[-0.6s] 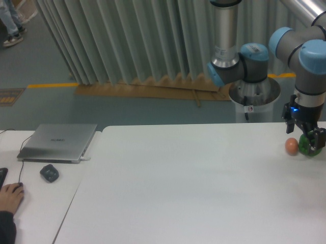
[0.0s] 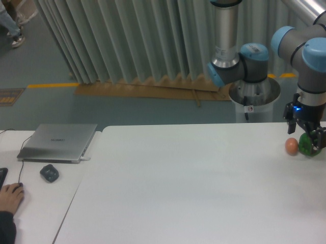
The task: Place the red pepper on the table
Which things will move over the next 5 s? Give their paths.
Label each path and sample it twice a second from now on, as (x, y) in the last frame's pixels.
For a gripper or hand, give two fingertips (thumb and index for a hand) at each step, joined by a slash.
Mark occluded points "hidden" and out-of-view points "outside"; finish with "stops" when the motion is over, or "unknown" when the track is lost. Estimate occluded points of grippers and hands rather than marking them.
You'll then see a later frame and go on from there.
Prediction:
gripper: (313, 151)/(292, 133) outside/(311, 136) outside outside outside outside outside outside outside outside outside

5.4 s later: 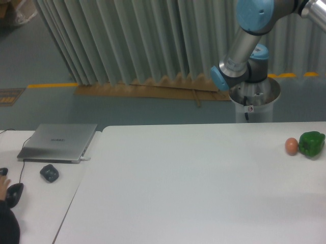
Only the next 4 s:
red bell pepper: hidden hidden hidden (319, 170) (297, 176) (283, 193) (283, 201) (287, 204) (292, 207)
human hand: (0, 184)/(5, 176) (3, 186)/(15, 179) (1, 187)/(12, 179) stops
gripper: outside outside outside outside/(321, 159) (306, 176)/(293, 164) (295, 195)/(283, 182) (296, 203)/(283, 191) (298, 205)/(280, 188) (300, 203)/(279, 185)

